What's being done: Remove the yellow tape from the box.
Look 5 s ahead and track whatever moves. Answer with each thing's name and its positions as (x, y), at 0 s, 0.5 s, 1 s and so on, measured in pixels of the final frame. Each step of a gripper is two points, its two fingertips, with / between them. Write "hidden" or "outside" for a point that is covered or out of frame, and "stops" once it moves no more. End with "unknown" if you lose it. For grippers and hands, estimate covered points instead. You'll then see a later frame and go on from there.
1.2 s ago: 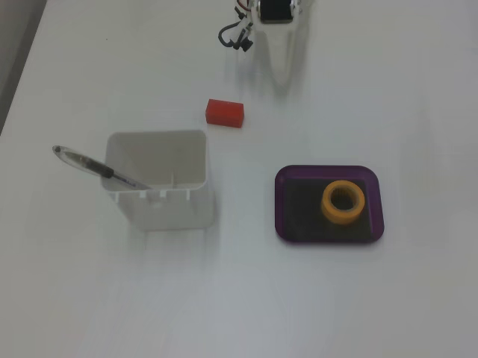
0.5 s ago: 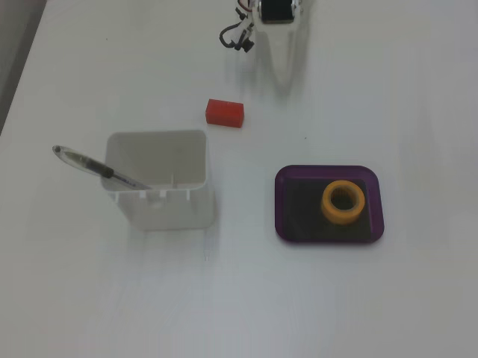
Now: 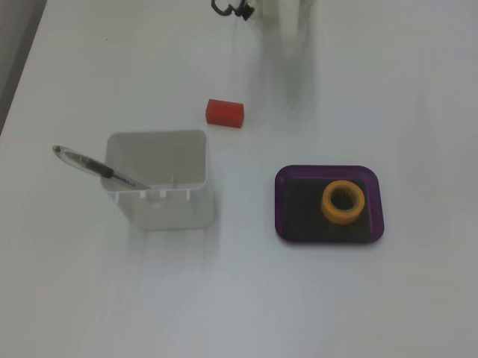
yellow tape roll: (343, 202) (343, 202) (343, 202) (343, 202) (339, 200) (352, 163) (340, 141) (321, 125) (314, 128) stops
gripper: (293, 63)/(294, 64) (330, 117)/(339, 131) (336, 167)/(348, 184) (334, 174)/(344, 191) (336, 186)/(338, 190) (346, 162)/(346, 162) (332, 114)/(332, 114) (314, 109)/(314, 109) (302, 110)/(308, 124) (271, 33)/(273, 39) (270, 70)/(271, 75)

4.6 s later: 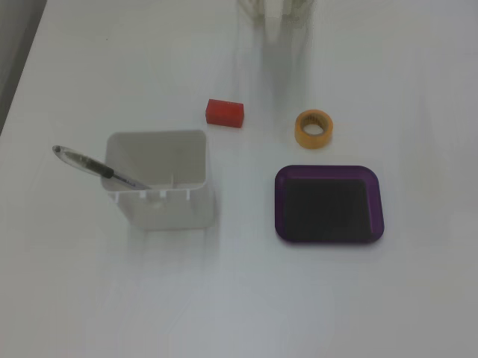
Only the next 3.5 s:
gripper: (270, 35)/(272, 41) (271, 72)/(271, 78) (272, 71)/(272, 71) stops

